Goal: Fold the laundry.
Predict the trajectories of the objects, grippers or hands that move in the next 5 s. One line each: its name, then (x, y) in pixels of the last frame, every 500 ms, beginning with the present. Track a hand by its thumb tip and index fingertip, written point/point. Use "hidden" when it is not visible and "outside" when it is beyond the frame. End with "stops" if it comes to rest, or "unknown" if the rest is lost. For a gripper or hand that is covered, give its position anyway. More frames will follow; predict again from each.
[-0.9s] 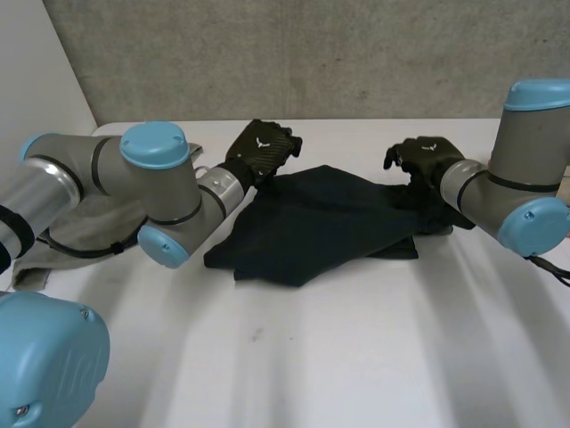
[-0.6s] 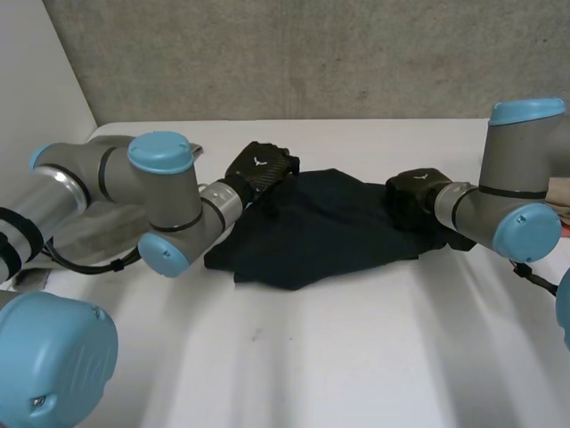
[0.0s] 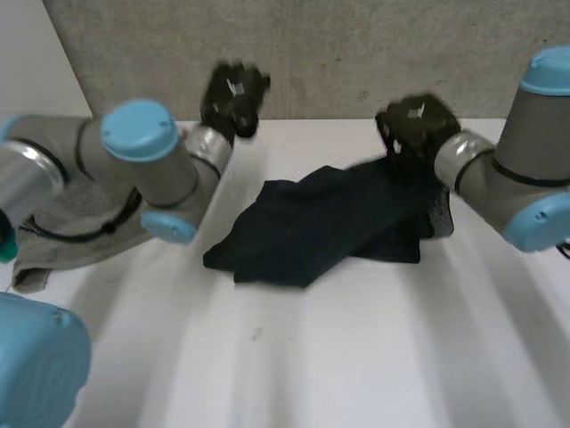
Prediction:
black shorts: (336, 219) (343, 220) (343, 220) (334, 193) (360, 202) (329, 212) (298, 222) (283, 228) (281, 228) (297, 247) (311, 292)
left robot hand: (247, 134)/(265, 87) (247, 137)/(259, 72) (240, 206)/(255, 156) (241, 182)/(262, 120) (244, 149)/(250, 124) (214, 202)/(226, 173) (183, 254)/(202, 221) (174, 314)/(196, 271) (186, 322)/(206, 281) (170, 350)/(201, 307) (176, 334)/(216, 270)
right robot hand: (404, 169)/(390, 153) (393, 135)/(373, 70) (421, 184)/(404, 166) (389, 117)/(370, 102) (406, 103)/(389, 86) (412, 176)/(392, 150) (418, 250)/(395, 214) (408, 286)/(381, 248) (397, 279)/(373, 247) (434, 296)/(406, 264) (453, 334)/(418, 303)

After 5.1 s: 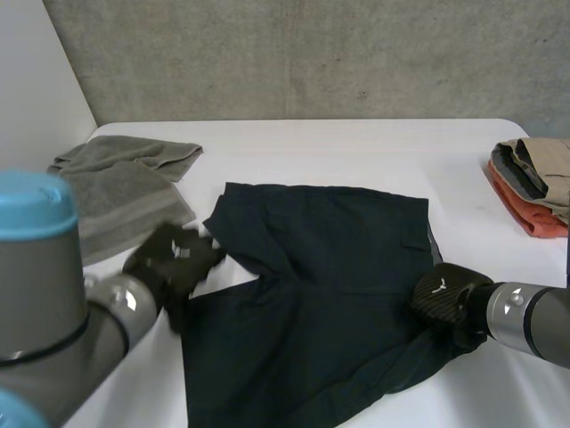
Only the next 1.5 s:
black shorts: (313, 302) (313, 302) (302, 300) (298, 296)
left robot hand: (179, 327)/(220, 259) (226, 232)/(249, 206) (183, 261)/(205, 235) (152, 289)/(184, 220)
right robot hand: (454, 342)/(418, 310) (451, 342)/(414, 311) (447, 346)/(410, 313) (427, 311)/(395, 279)

